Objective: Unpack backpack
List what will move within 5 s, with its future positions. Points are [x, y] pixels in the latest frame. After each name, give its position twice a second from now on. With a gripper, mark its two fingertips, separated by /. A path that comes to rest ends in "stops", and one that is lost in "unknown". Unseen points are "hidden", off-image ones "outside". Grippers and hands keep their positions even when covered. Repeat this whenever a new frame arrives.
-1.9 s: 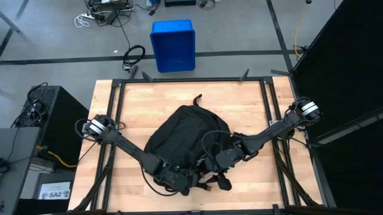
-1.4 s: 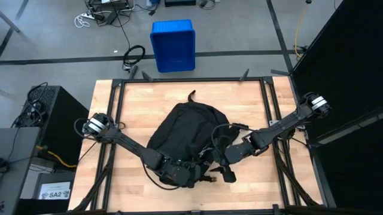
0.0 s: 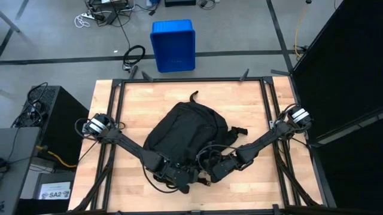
black backpack: [186, 140] [189, 136] [200, 130] [199, 130] [198, 130] [198, 130] [198, 131] [199, 132] [200, 134] [204, 141] [204, 139]
left gripper: [200, 170]/[200, 171] [192, 171]/[193, 173] [172, 179]/[173, 180] [181, 173]/[184, 177] [191, 167]/[195, 174] [196, 166]/[198, 171] [188, 168]/[189, 171] [180, 168]/[181, 170] [172, 167]/[174, 169] [178, 170]/[180, 172] [178, 170]/[180, 172]
right gripper: [204, 165]/[202, 160] [205, 160]/[204, 158] [209, 157]/[208, 155] [208, 157]/[208, 155] [208, 157]/[207, 155] [208, 156]/[207, 155] [208, 156]/[208, 155] [212, 155]/[212, 154] [215, 155]/[216, 153] [219, 162]/[220, 160] [215, 168]/[217, 161]

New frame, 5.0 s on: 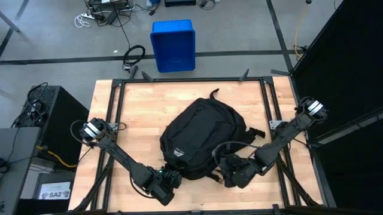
black backpack: [204, 139] [205, 138] [206, 137] [208, 134] [214, 133] [221, 131] [221, 132] [220, 132] [219, 133] [220, 135] [221, 136]
left gripper: [178, 170]/[180, 172] [180, 170]/[181, 171] [184, 167]/[185, 169] [187, 167]/[188, 169] [182, 159]/[183, 161] [179, 158]/[180, 159] [180, 158]/[181, 160] [181, 158]/[182, 160] [182, 158]/[183, 160] [177, 155]/[179, 156] [173, 151]/[174, 153]
right gripper: [215, 168]/[217, 161] [201, 183]/[205, 174] [193, 180]/[196, 171] [198, 172]/[200, 169] [218, 166]/[220, 165] [231, 161]/[233, 159] [219, 162]/[223, 159] [203, 166]/[208, 161] [192, 169]/[199, 163] [204, 170]/[209, 166] [217, 172]/[219, 170]

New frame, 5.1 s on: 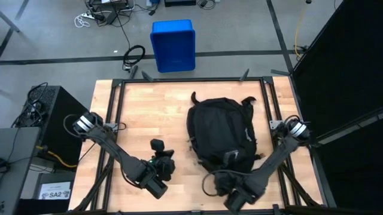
black backpack: [221, 136] [223, 137] [224, 137] [225, 138] [227, 141] [228, 144] [230, 146] [228, 143] [227, 140] [227, 139] [228, 143]
left gripper: [172, 150]/[174, 152] [180, 153]/[181, 157] [188, 156]/[188, 162] [195, 159]/[196, 167] [193, 156]/[193, 161] [190, 152]/[191, 156] [189, 150]/[190, 152] [194, 152]/[195, 158] [198, 154]/[199, 164] [199, 156]/[199, 161] [194, 152]/[195, 154]
right gripper: [219, 172]/[221, 171] [219, 171]/[221, 170] [219, 171]/[221, 170] [220, 170]/[221, 169] [224, 174]/[226, 173] [228, 179]/[230, 178] [230, 181]/[232, 180] [224, 177]/[226, 176] [217, 172]/[219, 171] [216, 172]/[218, 171] [222, 178]/[223, 177]

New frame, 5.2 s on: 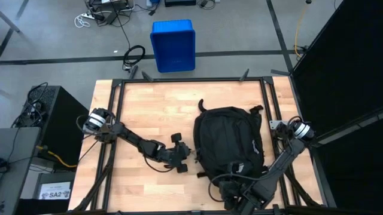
black backpack: [229, 146] [229, 147] [225, 138] [219, 127] [218, 116] stops
left gripper: [191, 149]/[191, 151] [188, 142]/[189, 144] [178, 138]/[179, 142] [167, 134]/[167, 141] [163, 134]/[162, 142] [163, 136]/[162, 143] [163, 131]/[163, 139] [164, 124]/[165, 131] [164, 116]/[167, 123] [151, 103]/[152, 105] [146, 114]/[146, 115]
right gripper: [225, 182]/[227, 181] [230, 183]/[232, 181] [221, 171]/[223, 170] [208, 157]/[210, 156] [201, 145]/[202, 143] [196, 142]/[197, 136] [207, 136]/[207, 129] [228, 123]/[228, 119] [250, 111]/[250, 108] [250, 116]/[250, 115] [247, 121]/[247, 119]

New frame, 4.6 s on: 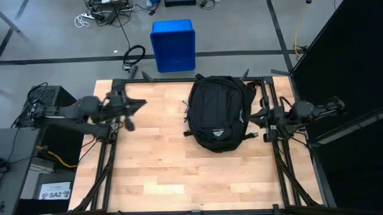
left gripper: [147, 101]/[147, 102] [146, 117]/[146, 118] [149, 122]/[149, 123] stops
right gripper: [248, 119]/[248, 117] [246, 121]/[246, 120] [241, 121]/[241, 120] [238, 121]/[238, 120] stops

